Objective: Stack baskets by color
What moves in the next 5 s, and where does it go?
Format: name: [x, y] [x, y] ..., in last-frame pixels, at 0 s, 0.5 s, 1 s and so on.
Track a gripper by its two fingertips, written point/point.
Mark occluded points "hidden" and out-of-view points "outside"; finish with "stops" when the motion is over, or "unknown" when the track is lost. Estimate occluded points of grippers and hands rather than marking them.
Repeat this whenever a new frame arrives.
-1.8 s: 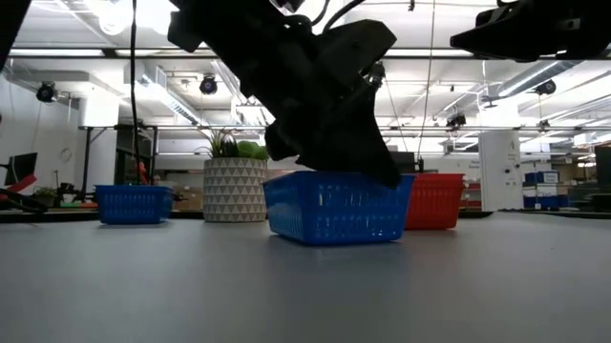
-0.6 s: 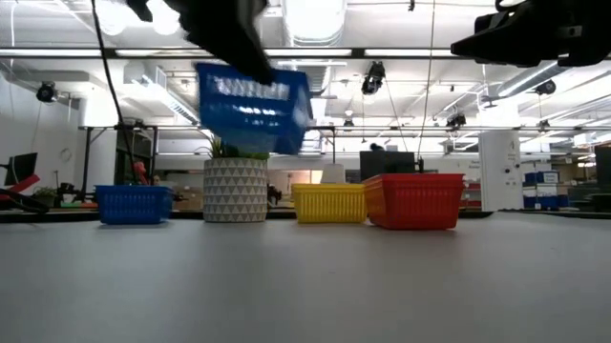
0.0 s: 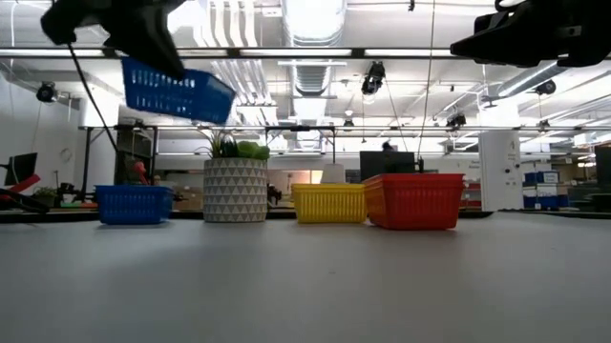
blue plastic basket: [178, 91] [151, 105] [134, 123] [132, 146] [143, 161] [142, 175] [140, 183] [137, 185] [135, 186] [128, 200] [128, 200]
robot's left gripper: [182, 75]/[182, 75] [146, 107]/[146, 107] [151, 108]/[151, 108] [145, 141]/[145, 141] [154, 153]/[154, 153] [166, 150]/[166, 152] [163, 148]/[161, 152] [176, 126]/[175, 129] [167, 147]/[167, 151] [171, 142]/[172, 146] [205, 114]/[204, 114]

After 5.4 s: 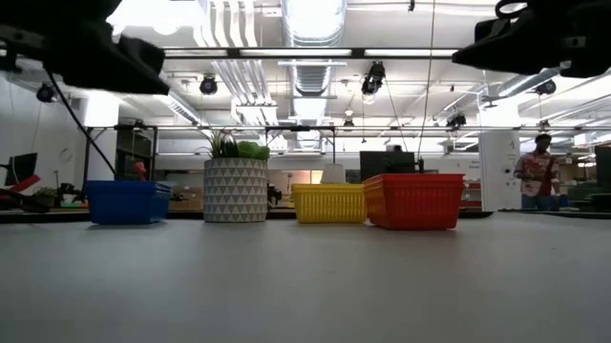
robot's left gripper: [163, 81]/[163, 81] [146, 81]/[146, 81] [140, 94]/[140, 94] [141, 86]/[141, 86] [144, 90]/[144, 90] stops
robot's right gripper: [455, 56]/[455, 56] [458, 37]/[458, 37] [465, 49]/[465, 49] [492, 34]/[492, 34] [491, 42]/[491, 42] stops

